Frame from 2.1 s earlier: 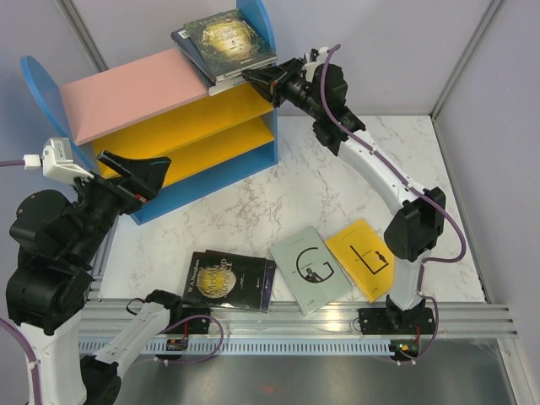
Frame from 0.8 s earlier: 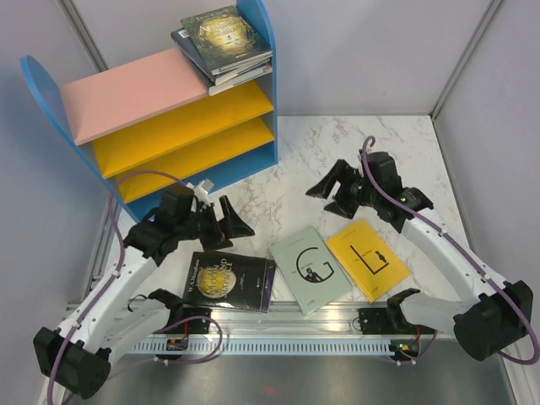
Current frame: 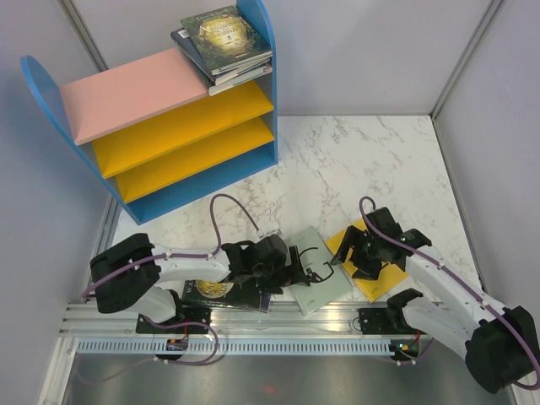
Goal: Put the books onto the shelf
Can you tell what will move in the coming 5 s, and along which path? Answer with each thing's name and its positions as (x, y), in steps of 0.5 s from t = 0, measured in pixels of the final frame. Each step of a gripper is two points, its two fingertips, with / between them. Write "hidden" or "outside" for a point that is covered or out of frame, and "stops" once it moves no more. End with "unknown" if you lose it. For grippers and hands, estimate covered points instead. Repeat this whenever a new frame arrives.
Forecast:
pale green book: (310, 270) (312, 269) (310, 255) (307, 239) (304, 226) (300, 219) (293, 209) (289, 194) (287, 175) (280, 173) (275, 173)
robot's left gripper: (283, 291)/(308, 283) (301, 293)/(322, 279) (296, 274)/(306, 267) (296, 243)/(303, 238) (284, 229)/(285, 228) (277, 222)/(278, 220) (270, 219)/(271, 217) (262, 208)/(262, 206) (240, 227)/(250, 210) (234, 217)/(248, 201) (249, 196)/(259, 181)
robot's right gripper: (331, 263)/(351, 276) (331, 278)/(348, 290) (326, 279)/(339, 289) (318, 257)/(332, 274) (318, 218)/(325, 239) (325, 234)/(334, 259) (315, 213)/(322, 238) (301, 193)/(301, 194) (309, 175)/(309, 178) (300, 170)/(301, 173) (297, 169)/(297, 172)

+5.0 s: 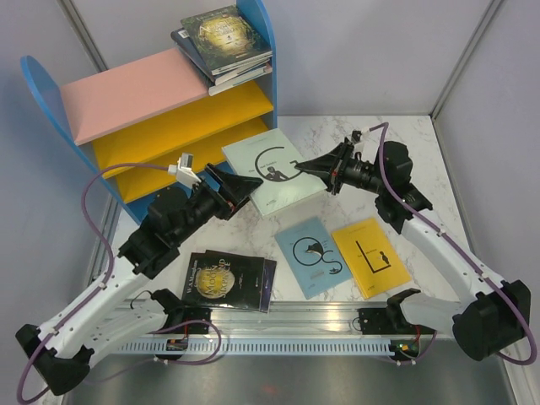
pale green book: (274, 173) (267, 172) (257, 176) (245, 177) (234, 174) (237, 171) (252, 158) (259, 139) (257, 130) (254, 123) (242, 100)
dark green book with gold emblem: (226, 40) (226, 40) (226, 40) (226, 40) (226, 40) (226, 40) (226, 40) (222, 35) (219, 31) stops
robot's left gripper: (250, 193)/(260, 179) (260, 164)/(260, 162) (251, 177)/(253, 173) (240, 172)/(242, 168) (231, 174)/(231, 169) (231, 173)/(231, 168) (227, 206)/(237, 185) (210, 215)/(222, 197) (200, 218)/(214, 200) (202, 219)/(217, 201) (197, 224)/(212, 205)
robot's right gripper: (297, 168)/(297, 171) (287, 167)/(287, 171) (286, 180)/(287, 202) (280, 183)/(280, 199) (263, 174)/(265, 188) (262, 175)/(262, 180) (280, 161)/(281, 166) (282, 139)/(282, 144) (287, 129)/(287, 135) (277, 120)/(278, 125) (263, 101)/(264, 106)

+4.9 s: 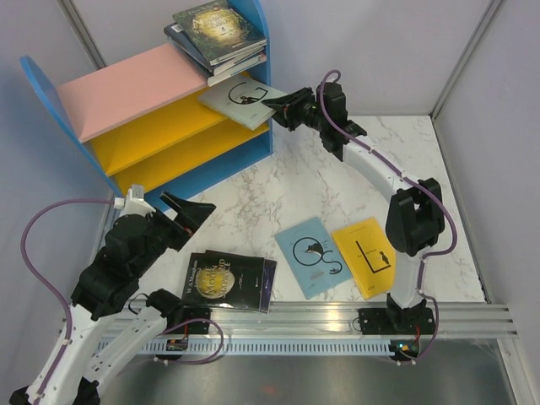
pale green book: (244, 101) (232, 92) (235, 95) (235, 95) (231, 91) (227, 84) stops
robot's left gripper: (198, 223)/(213, 205) (192, 226)/(206, 208) (189, 228)/(204, 209) (186, 231)/(199, 213) (170, 236)/(185, 217) (154, 243)/(169, 224) (154, 244)/(172, 226) (193, 255)/(218, 240) (188, 263)/(210, 243) (183, 263)/(203, 242) (187, 270)/(209, 250)
robot's right gripper: (266, 102)/(267, 107) (251, 91)/(253, 103) (264, 104)/(267, 120) (253, 109)/(257, 122) (240, 115)/(241, 118) (234, 105)/(235, 108) (243, 96)/(250, 114) (264, 184)/(277, 195) (276, 249)/(293, 255) (288, 261)/(306, 266) (296, 268)/(314, 273)

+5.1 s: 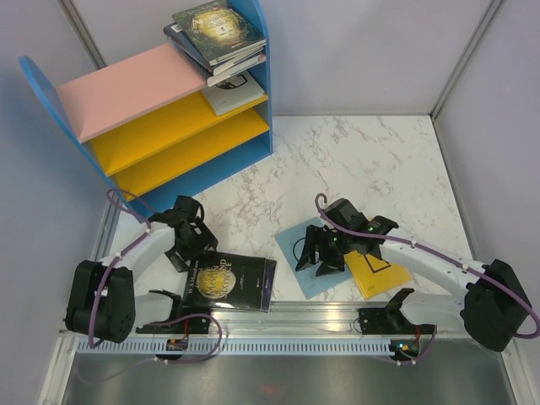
black book with gold moon: (225, 281) (254, 280) (256, 280) (256, 280) (256, 280) (272, 275) (282, 272) (289, 267) (290, 256) (277, 233) (273, 224)
purple galaxy book: (236, 281) (257, 279) stops
robot's left gripper: (191, 269)/(214, 251) (248, 235)/(272, 223) (269, 204)/(296, 194) (217, 265)/(244, 253) (215, 280)/(242, 269) (244, 256)/(271, 248) (244, 266)/(270, 257) (264, 270)/(282, 259) (254, 266)/(272, 255) (263, 233)/(270, 226) (268, 223)/(269, 221)
robot's right gripper: (297, 269)/(315, 274) (300, 267)/(319, 273) (298, 252)/(316, 258) (277, 238)/(295, 242) (272, 240)/(290, 243) (283, 249)/(300, 253) (287, 255)/(302, 261) (290, 257)/(296, 262) (293, 242)/(296, 244) (282, 217)/(283, 220) (276, 202)/(279, 213)

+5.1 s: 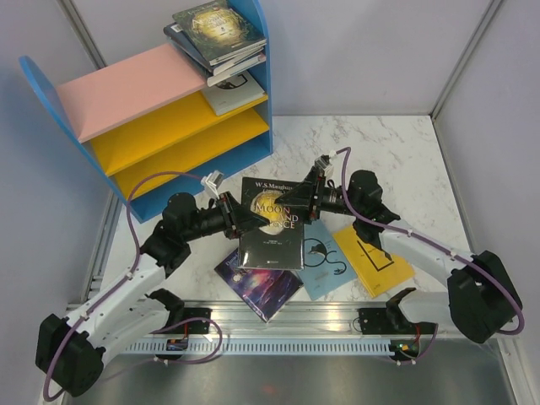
black book with gold moon: (273, 223) (258, 204) (254, 183) (248, 168) (243, 162) (239, 152) (237, 123) (231, 95) (222, 82) (225, 83) (227, 84)
robot's left gripper: (267, 222)/(268, 220) (252, 203)/(254, 200) (247, 178)/(247, 174) (244, 170)/(244, 167) (238, 163)/(237, 159) (238, 187)/(243, 168) (222, 202)/(230, 186) (217, 214)/(228, 198) (209, 218)/(222, 203) (205, 220)/(220, 204) (208, 219)/(225, 203)
robot's right gripper: (276, 202)/(279, 213) (284, 207)/(288, 221) (284, 179)/(280, 198) (280, 175)/(276, 191) (270, 173)/(270, 177) (266, 164)/(266, 168) (265, 136)/(265, 140) (255, 103)/(255, 108) (244, 94)/(244, 98) (250, 82)/(250, 96) (253, 87)/(253, 103)

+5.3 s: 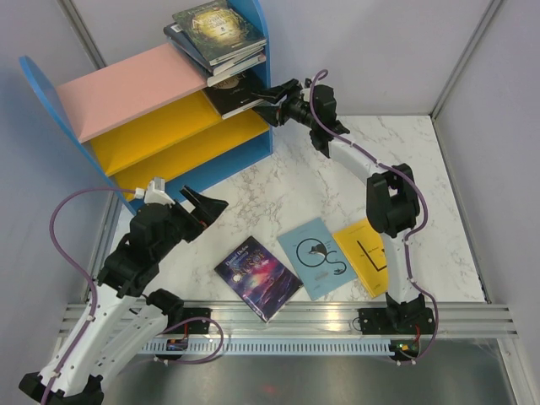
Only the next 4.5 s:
purple galaxy book: (258, 278) (258, 278) (258, 278) (258, 278) (258, 278) (258, 278) (263, 277) (271, 273) stops
robot's left gripper: (208, 218)/(225, 202) (208, 217)/(226, 201) (207, 216)/(224, 201) (205, 217)/(223, 203) (206, 229)/(226, 215) (213, 285)/(234, 268) (231, 285)/(251, 267) (241, 275)/(261, 260) (252, 272)/(265, 256) (253, 267)/(261, 258)
robot's right gripper: (254, 94)/(255, 108) (254, 100)/(255, 105) (252, 93)/(253, 98) (247, 81)/(249, 100) (264, 116)/(271, 134) (276, 222)/(294, 230) (282, 246)/(301, 251) (283, 256)/(301, 260) (279, 259)/(296, 263) (278, 257)/(295, 263)

